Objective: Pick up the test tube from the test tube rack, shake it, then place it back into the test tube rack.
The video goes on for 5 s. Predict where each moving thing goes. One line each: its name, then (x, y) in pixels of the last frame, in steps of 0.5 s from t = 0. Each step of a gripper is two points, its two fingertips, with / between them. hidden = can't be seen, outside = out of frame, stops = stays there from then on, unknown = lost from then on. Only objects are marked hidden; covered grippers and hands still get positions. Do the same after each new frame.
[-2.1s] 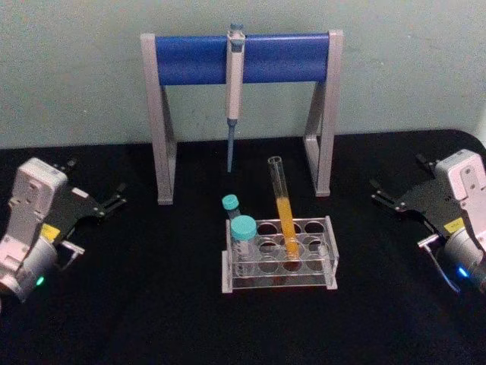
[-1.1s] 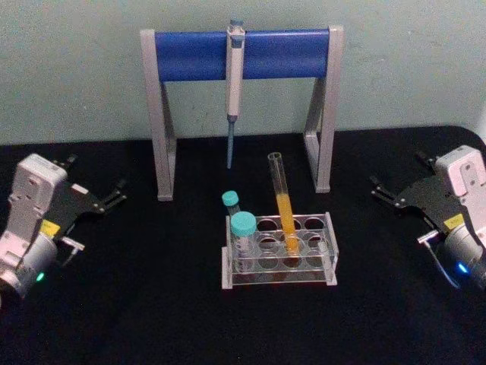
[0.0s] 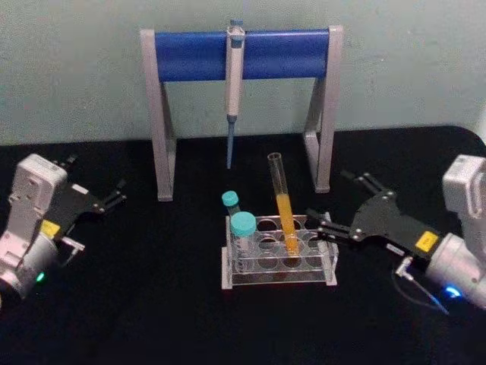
glass test tube with orange liquid: (284, 208) (284, 208) (284, 208) (284, 208) (284, 208) (284, 207) (285, 205) (286, 204) (292, 188) (308, 151) (313, 136)
robot's right gripper: (311, 220)/(343, 183) (283, 217)/(312, 182) (272, 211)/(301, 177) (267, 205)/(296, 174) (267, 204)/(296, 173) (271, 198)/(290, 178) (279, 192)/(286, 185) (279, 192)/(286, 185) (284, 179)/(291, 172) (308, 129)/(316, 123) (315, 122)/(323, 115)

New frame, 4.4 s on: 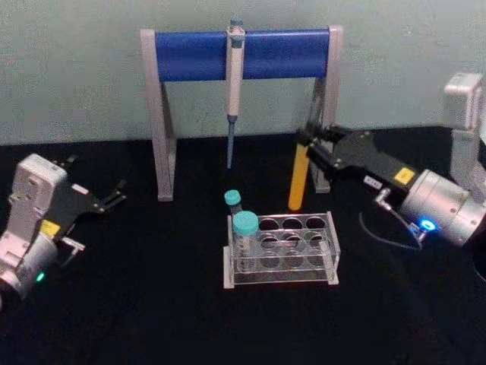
glass test tube with orange liquid: (307, 154) (312, 139) (309, 135) (313, 153) (316, 157) (313, 146) (313, 137) (321, 132) (329, 127) (328, 143) (326, 156)
robot's right gripper: (302, 139)/(309, 132) (316, 120)/(324, 114) (310, 124)/(318, 117) (305, 139)/(311, 130) (338, 152)/(344, 142) (327, 117)/(336, 109) (313, 132)/(319, 124) (337, 159)/(342, 149) (333, 119)/(341, 110) (313, 115)/(320, 108) (331, 152)/(335, 143)

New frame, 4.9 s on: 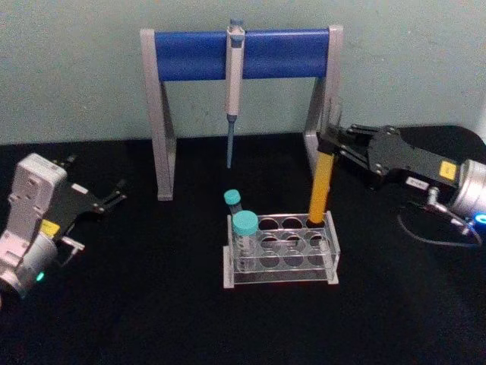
glass test tube with orange liquid: (325, 160) (332, 143) (327, 136) (312, 146) (313, 158) (308, 165) (302, 172) (297, 183) (292, 194) (291, 200) (290, 205)
robot's right gripper: (325, 147)/(329, 138) (344, 133)/(351, 124) (319, 117)/(327, 110) (312, 135)/(318, 127) (311, 147)/(317, 139) (309, 148)/(316, 140) (298, 158)/(305, 150) (291, 172)/(298, 164) (288, 184)/(295, 176) (286, 193)/(293, 185) (285, 195)/(292, 188)

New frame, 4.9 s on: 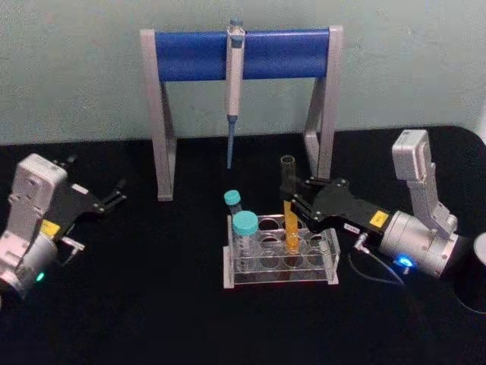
robot's right gripper: (285, 195)/(292, 188) (285, 195)/(292, 188) (284, 196)/(293, 186) (277, 203)/(298, 179) (274, 207)/(302, 176) (294, 168)/(326, 140) (346, 150)/(390, 132) (353, 179)/(396, 162) stops

